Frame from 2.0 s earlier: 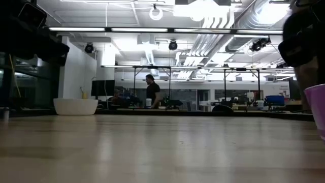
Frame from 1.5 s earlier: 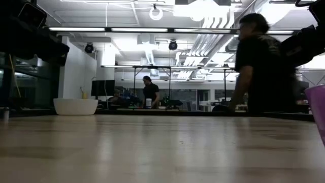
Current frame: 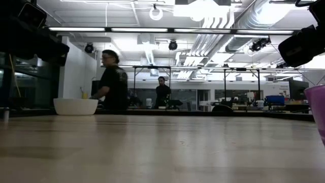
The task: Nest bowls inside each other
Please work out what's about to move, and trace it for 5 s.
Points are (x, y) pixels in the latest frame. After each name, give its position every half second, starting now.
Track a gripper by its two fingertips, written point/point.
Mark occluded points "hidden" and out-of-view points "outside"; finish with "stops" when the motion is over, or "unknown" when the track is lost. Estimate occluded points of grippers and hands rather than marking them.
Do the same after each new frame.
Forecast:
robot's right gripper: outside/(302, 40) (318, 14)/(296, 28) (285, 14)/(272, 25) (278, 17)/(268, 26) (276, 4)/(265, 15) (286, 24)/(276, 33) outside outside outside outside outside

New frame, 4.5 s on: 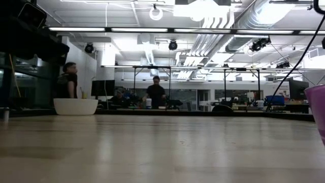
blue bowl: hidden hidden hidden hidden hidden hidden hidden hidden (249, 94) (218, 87) (195, 81)
robot's right gripper: outside outside outside outside outside outside outside outside (270, 104)/(270, 104) (214, 90)/(214, 90) (174, 82)/(174, 82)

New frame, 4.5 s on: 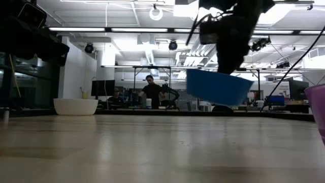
blue bowl: (218, 87) (195, 81) (172, 75) (164, 72) (161, 63) (159, 70) (158, 73) (157, 70) (156, 67) (155, 63) (150, 60)
robot's left gripper: (64, 54)/(49, 48) (64, 54)/(49, 48) (69, 51)/(57, 44) (76, 37)/(64, 30) (106, 50)/(95, 49) (119, 42)/(107, 44) (135, 43)/(122, 46) (138, 58)/(124, 61) (135, 60)/(125, 63) (133, 58)/(130, 59) (126, 61)/(125, 61)
robot's right gripper: (214, 90)/(214, 90) (174, 82)/(174, 82) (172, 78)/(172, 78) (178, 82)/(178, 82) (173, 75)/(173, 75) (176, 86)/(176, 86) (170, 85)/(170, 85) (169, 83)/(169, 83) (167, 81)/(167, 82) (167, 81)/(167, 81) (154, 72)/(156, 75)

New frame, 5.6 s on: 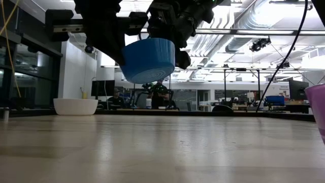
blue bowl: (148, 60) (139, 68) (130, 76) (116, 79) (99, 81) (83, 87) (77, 97) (77, 105) hidden hidden hidden
robot's left gripper: (124, 62)/(124, 62) (121, 63)/(121, 63) (112, 71)/(112, 71) (103, 82)/(103, 82) (94, 78)/(94, 78) (86, 85)/(86, 85) (81, 96)/(81, 96) (80, 107)/(80, 107) (79, 106)/(80, 107) (82, 100)/(83, 100) (91, 89)/(92, 89)
robot's right gripper: (147, 68)/(151, 75) (153, 66)/(157, 75) (166, 14)/(168, 26) outside/(181, 13) outside/(183, 7) outside/(184, 5) outside/(184, 5) outside/(184, 4) outside/(184, 4) outside/(184, 4) outside/(185, 6)

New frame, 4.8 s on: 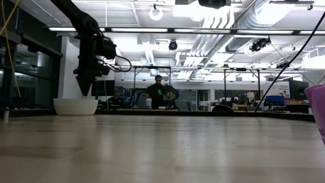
robot's left gripper: (84, 94)/(84, 95) (112, 73)/(112, 72) (118, 46)/(115, 45) (112, 31)/(107, 29) (117, 26)/(113, 24) (124, 22)/(120, 20) (131, 15)/(129, 12) (141, 4)/outside (147, 5)/(146, 0) stops
robot's right gripper: outside/(184, 4) (199, 21)/(202, 29) (250, 67)/(256, 71) outside outside outside outside outside outside outside outside

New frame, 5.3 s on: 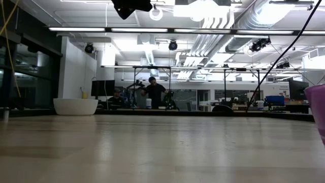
yellow bowl: hidden hidden hidden hidden hidden (243, 46) (216, 56) (205, 54) (204, 60) (199, 53) (195, 46)
purple bowl: (317, 109) (313, 116) stops
robot's left gripper: (149, 6)/(147, 1) (149, 6)/(147, 1) (149, 6)/(147, 1) (145, 11)/(143, 7) (135, 24)/(131, 21) (139, 17)/(134, 15) (149, 31)/(143, 31) (154, 31)/(148, 32) (159, 20)/(153, 21) (166, 24)/(159, 26) (165, 33)/(162, 33)
robot's right gripper: outside outside outside outside (281, 56)/(281, 56) (244, 73)/(244, 73) (209, 72)/(209, 72) (206, 73)/(206, 73) (206, 78)/(206, 78) (200, 73)/(200, 73) (200, 70)/(200, 70)

